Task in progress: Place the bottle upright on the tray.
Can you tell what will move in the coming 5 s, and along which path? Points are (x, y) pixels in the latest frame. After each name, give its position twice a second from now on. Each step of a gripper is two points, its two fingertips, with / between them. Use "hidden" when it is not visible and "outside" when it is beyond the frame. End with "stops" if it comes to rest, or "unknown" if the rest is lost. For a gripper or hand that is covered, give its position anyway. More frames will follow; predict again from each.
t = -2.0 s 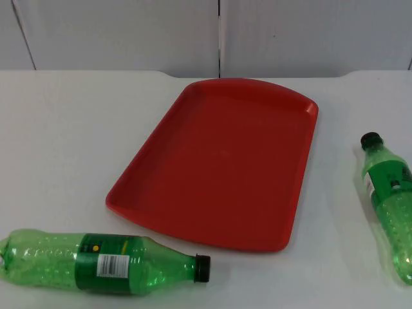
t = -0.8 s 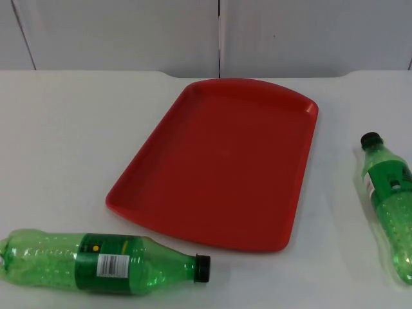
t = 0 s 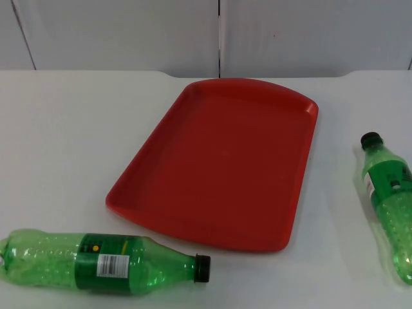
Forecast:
robot's left gripper: outside outside outside (26, 60)/(24, 130) (78, 126)/(49, 198) (93, 167)/(70, 234) (98, 186)/(78, 254) (114, 218)/(96, 282) (120, 239)/(106, 301) (122, 245)/(110, 306) (124, 246)/(114, 307)

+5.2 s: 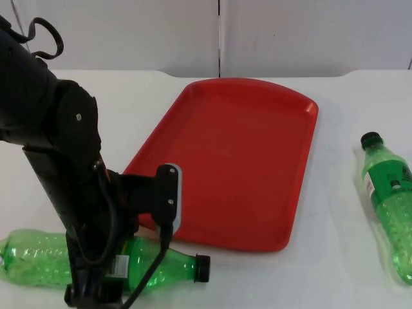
green plastic bottle: (98, 263) (99, 261) (92, 251) (103, 131) (91, 37) (120, 22) (168, 21) (169, 24) (163, 20) (158, 16) (158, 12)
robot's left gripper: (124, 246)/(115, 307) (122, 260)/(118, 291) (113, 270)/(108, 301) (131, 132)/(137, 166) outside outside outside outside outside outside outside

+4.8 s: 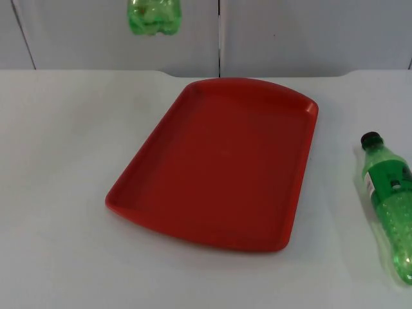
green plastic bottle: (154, 14) (163, 8) (167, 5) hidden (172, 25) (183, 49) (194, 69) (202, 79) (201, 84) stops
robot's left gripper: outside outside outside outside outside (184, 30)/(208, 33) (195, 55)/(217, 62) (209, 67)/(230, 76) (203, 64)/(239, 81) (203, 64)/(240, 81) (195, 76)/(231, 93)

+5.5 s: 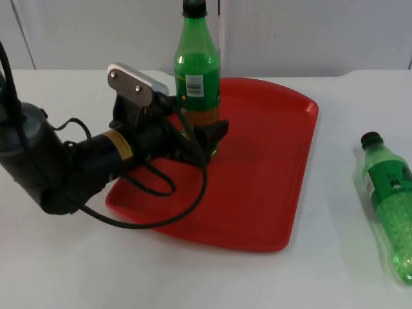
robot's left gripper: (185, 105)/(220, 125) (162, 96)/(202, 120) (138, 52)/(185, 74) outside outside outside/(7, 103) outside outside stops

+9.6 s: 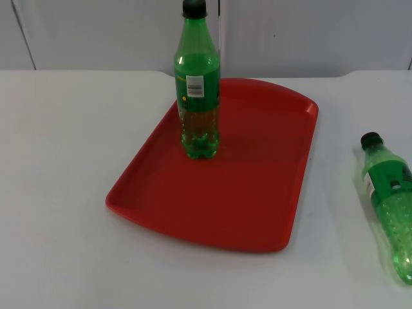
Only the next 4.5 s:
robot's right gripper: outside outside outside outside outside (383, 134)/outside (362, 160)/outside (349, 185)/(409, 188) (349, 191)/(408, 196) (364, 195)/(399, 199)

